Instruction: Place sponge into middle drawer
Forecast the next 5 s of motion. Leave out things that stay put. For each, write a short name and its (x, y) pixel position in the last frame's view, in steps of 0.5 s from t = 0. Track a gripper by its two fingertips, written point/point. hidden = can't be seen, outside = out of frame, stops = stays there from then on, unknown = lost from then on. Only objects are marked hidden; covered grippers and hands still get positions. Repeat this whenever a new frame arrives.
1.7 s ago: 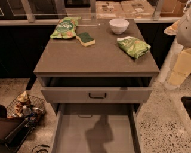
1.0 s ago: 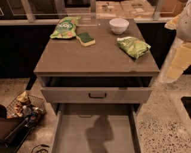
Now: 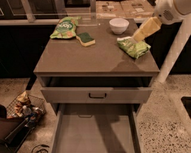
robot gripper: (133, 41)/(150, 18) (120, 38)/(136, 22) (108, 35)/(122, 25) (108, 30)/(122, 20) (103, 30)/(117, 22) (94, 35)/(106, 27) (87, 38)/(98, 30) (81, 40)/(92, 33) (78, 43)/(89, 36) (76, 45)/(87, 37) (76, 45)/(88, 36)

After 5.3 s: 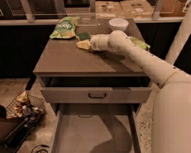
green and yellow sponge: (85, 39) (85, 39) (85, 39) (85, 39) (85, 39) (85, 39) (85, 39) (88, 38) (97, 31) (108, 31) (116, 42)
robot gripper: (77, 45)/(89, 36) (79, 43)/(90, 36) (80, 42)/(90, 36) (80, 42)/(90, 36) (80, 42)/(90, 36) (80, 42)/(90, 36) (80, 42)/(90, 36) (83, 41)/(94, 35) (92, 37)/(106, 29) (102, 38)/(117, 28) (112, 49)/(126, 37)

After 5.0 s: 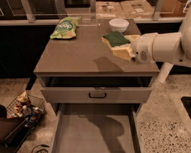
green and yellow sponge: (116, 42) (120, 65) (123, 90) (123, 97) (124, 105) (126, 117) (125, 128) (115, 132) (112, 134) (107, 130) (101, 126)
robot gripper: (112, 49)/(126, 37) (117, 73)/(130, 60) (121, 99)/(132, 85) (122, 106)/(132, 93) (123, 114)/(132, 101) (126, 125)/(133, 112) (125, 136)/(131, 122) (117, 140)/(120, 126) (114, 142)/(117, 127) (109, 138)/(112, 124) (103, 133)/(106, 120)

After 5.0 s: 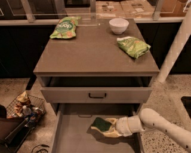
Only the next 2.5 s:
green and yellow sponge: (101, 126) (94, 124) (87, 126) (84, 131) (83, 134) (83, 136)
robot gripper: (103, 133)/(106, 120) (96, 132)/(98, 118) (89, 133)/(90, 119) (87, 138)/(88, 124) (87, 140)/(87, 127) (87, 143)/(87, 129)

